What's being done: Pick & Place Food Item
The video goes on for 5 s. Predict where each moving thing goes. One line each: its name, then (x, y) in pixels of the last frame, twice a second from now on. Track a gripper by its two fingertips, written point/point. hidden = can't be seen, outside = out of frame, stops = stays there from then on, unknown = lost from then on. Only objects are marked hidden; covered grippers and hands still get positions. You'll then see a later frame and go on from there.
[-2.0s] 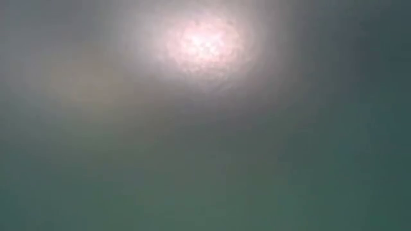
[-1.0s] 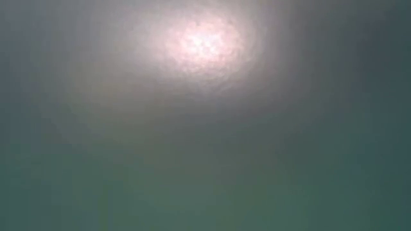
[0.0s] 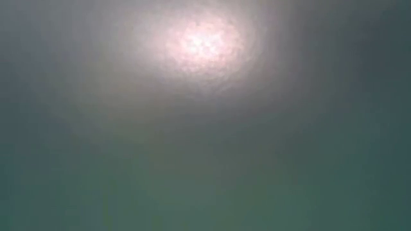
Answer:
dark round food item: hidden hidden hidden hidden hidden hidden (78, 189) (59, 189) (53, 188) (58, 187) (58, 187)

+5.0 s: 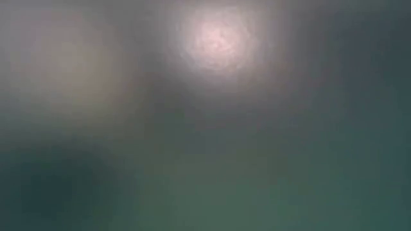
translucent teal plastic bin: (218, 116) (218, 116) (218, 116) (218, 116) (218, 116) (218, 116) (218, 116) (218, 116) (218, 118) (216, 129) (215, 135)
dark round food item: (58, 187) (58, 187) (58, 187) (56, 187) (52, 187) (49, 187) (46, 187) (44, 187) (49, 184) (84, 168) (101, 160)
small dark food item: hidden hidden hidden hidden hidden hidden hidden hidden (227, 180) (216, 167) (211, 160)

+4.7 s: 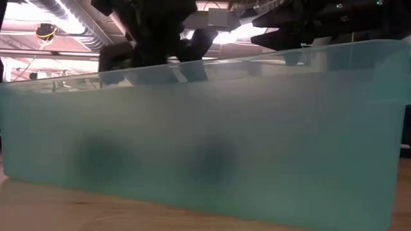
translucent teal plastic bin: (215, 135) (215, 135) (218, 131) (221, 128) stops
dark round food item: (101, 160) (101, 160) (87, 165) (70, 170) stops
small dark food item: (211, 160) (211, 160) (212, 164) (212, 169) stops
left gripper: (175, 106)/(204, 101) (176, 117)/(203, 113) (171, 113)/(196, 109) (165, 107)/(189, 102) (179, 116)/(205, 111) (183, 117)/(208, 112) (185, 115)/(210, 109) (158, 101)/(184, 97) outside outside outside
right gripper: (250, 40)/(252, 23) (250, 40)/(252, 24) (250, 40)/(252, 24) (250, 40)/(252, 24) (250, 40)/(252, 24) (250, 40)/(252, 24) (253, 50)/(257, 38) (267, 71)/(288, 64) (289, 96)/(323, 92) (294, 116)/(332, 114) (294, 133)/(335, 133)

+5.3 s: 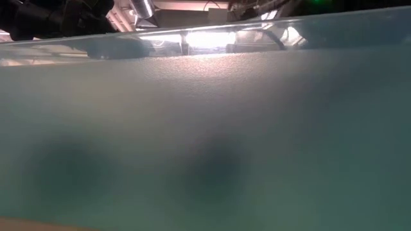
dark food can: hidden hidden hidden hidden (263, 37) (235, 9) (280, 23) (374, 175) (340, 178) (350, 180) (350, 180)
right gripper: (289, 138)/(328, 138) (286, 141)/(317, 141) (283, 135)/(313, 135) (268, 100)/(301, 96) (242, 46)/(281, 36) (218, 17)/(254, 6) (247, 29)/(308, 16) (286, 45)/(356, 29) (266, 31)/(334, 16) (247, 45)/(292, 35) (250, 80)/(299, 74)

